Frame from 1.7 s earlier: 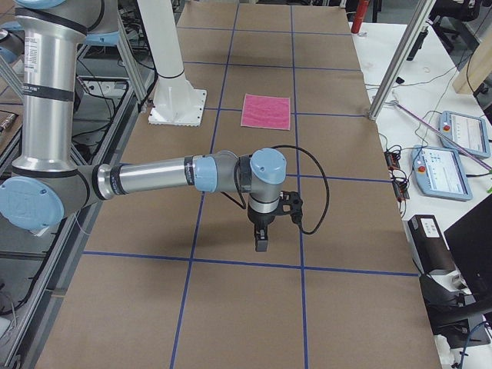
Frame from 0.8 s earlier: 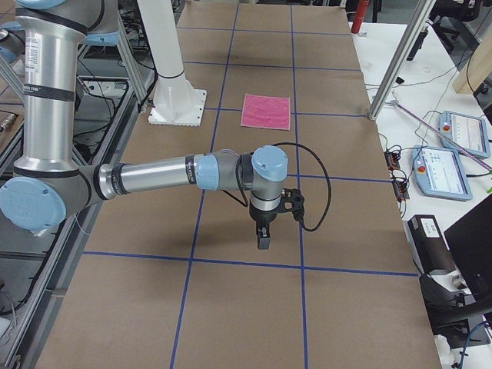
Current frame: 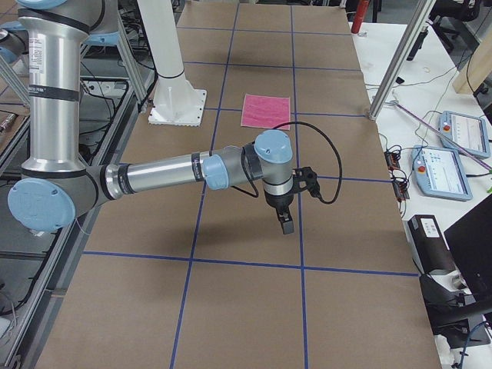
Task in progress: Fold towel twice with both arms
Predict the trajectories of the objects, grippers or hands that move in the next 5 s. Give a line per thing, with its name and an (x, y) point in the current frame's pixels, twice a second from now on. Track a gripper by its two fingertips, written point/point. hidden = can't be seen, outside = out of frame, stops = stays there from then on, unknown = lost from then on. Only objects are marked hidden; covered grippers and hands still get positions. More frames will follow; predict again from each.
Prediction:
robot's left gripper: outside outside (297, 10)/(294, 17) (293, 29)/(293, 32) (278, 54)/(281, 55) (261, 75)/(265, 76) (252, 85)/(256, 86) (250, 91)/(252, 92) (248, 93)/(250, 94) stops
robot's right gripper: (279, 208)/(287, 232) (290, 200)/(299, 223) (303, 161)/(308, 182) (306, 125)/(302, 145) (288, 109)/(281, 127) (268, 107)/(262, 125) (263, 107)/(257, 125) stops

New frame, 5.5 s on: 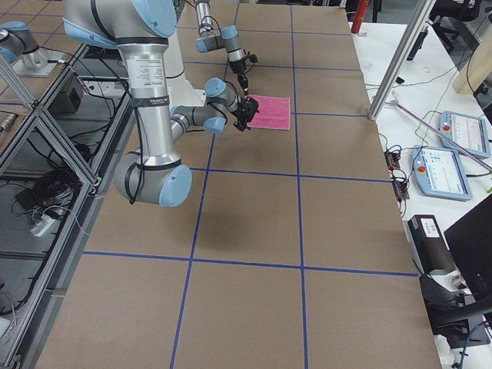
robot's right gripper: (258, 113)/(250, 129) (256, 110)/(248, 124) (251, 114)/(243, 125) (249, 118)/(243, 127) (248, 119)/(242, 127) stops

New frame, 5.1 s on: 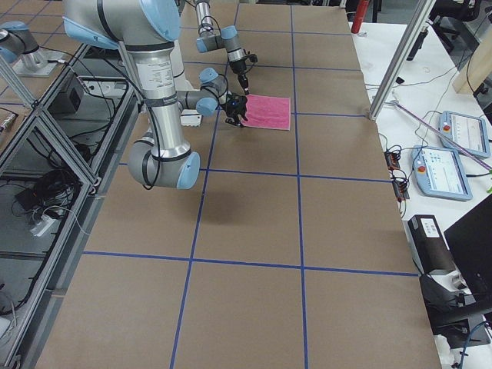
robot's left gripper: (248, 95)/(248, 95) (248, 95)/(248, 95) (247, 95)/(248, 95) (247, 95)/(248, 95) (246, 91)/(246, 91) (243, 84)/(243, 84) (247, 86)/(247, 86) (255, 88)/(255, 88) (264, 89)/(264, 89) (268, 88)/(268, 88) (269, 90)/(269, 90)
robot's right gripper: (246, 121)/(243, 127) (246, 122)/(243, 127) (246, 122)/(244, 124) (246, 121)/(246, 121) (247, 116)/(247, 116) (244, 109)/(244, 109) (253, 113)/(252, 114) (260, 113)/(259, 113) (263, 116)/(263, 116) (268, 117)/(267, 117) (272, 117)/(272, 117)

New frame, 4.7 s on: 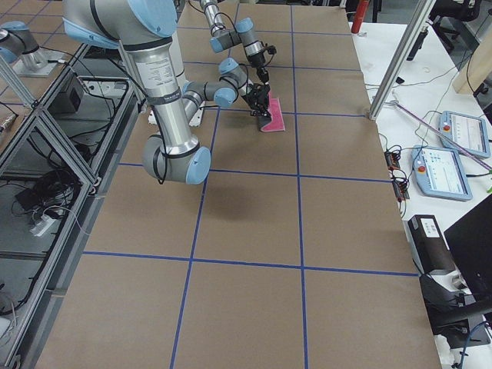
robot's left gripper: (268, 89)/(268, 89) (270, 91)/(270, 91) (270, 92)/(270, 92) (271, 92)/(271, 92) (273, 91)/(275, 92) (274, 87)/(279, 89) (270, 83)/(274, 86) (266, 84)/(269, 87) (266, 87)/(269, 90) (263, 91)/(265, 94) (260, 95)/(263, 98)
robot's right gripper: (269, 117)/(269, 117) (273, 117)/(272, 117) (274, 119)/(274, 119) (276, 118)/(275, 120) (282, 107)/(275, 120) (284, 105)/(276, 119) (293, 110)/(288, 124) (302, 117)/(300, 132) (309, 124)/(310, 140) stops

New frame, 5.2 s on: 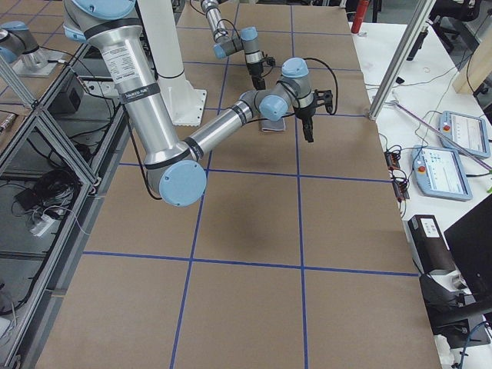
pink and grey towel: (271, 115) (271, 115) (271, 115) (271, 115) (271, 115) (271, 115) (269, 115) (265, 116) (261, 117) stops
robot's left gripper: (260, 96)/(263, 98) (260, 96)/(263, 98) (260, 97)/(264, 99) (259, 98)/(263, 99) (259, 99)/(262, 100) (260, 99)/(261, 99) (260, 99)/(260, 99) (254, 103)/(254, 103) (240, 112)/(240, 112) (237, 119)/(237, 119) (237, 123)/(237, 123)

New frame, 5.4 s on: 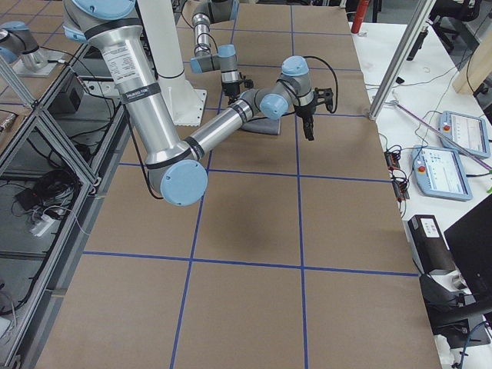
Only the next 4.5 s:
pink and grey towel: (258, 120) (260, 120) (262, 121) (267, 121) (271, 122) (272, 123) stops
robot's left gripper: (237, 122)/(237, 122) (239, 120)/(239, 120) (253, 115)/(253, 115) (264, 113)/(264, 113) (276, 113)/(276, 113) (280, 113)/(280, 113) (280, 118)/(281, 119) (279, 118)/(282, 121) (280, 91)/(285, 99) (286, 47)/(284, 56)
robot's right gripper: (311, 123)/(312, 139) (310, 123)/(311, 140) (310, 124)/(311, 141) (310, 124)/(311, 141) (310, 124)/(311, 141) (310, 124)/(311, 141) (310, 124)/(311, 141) (310, 124)/(311, 141) (313, 130)/(314, 147) (323, 160)/(328, 178)

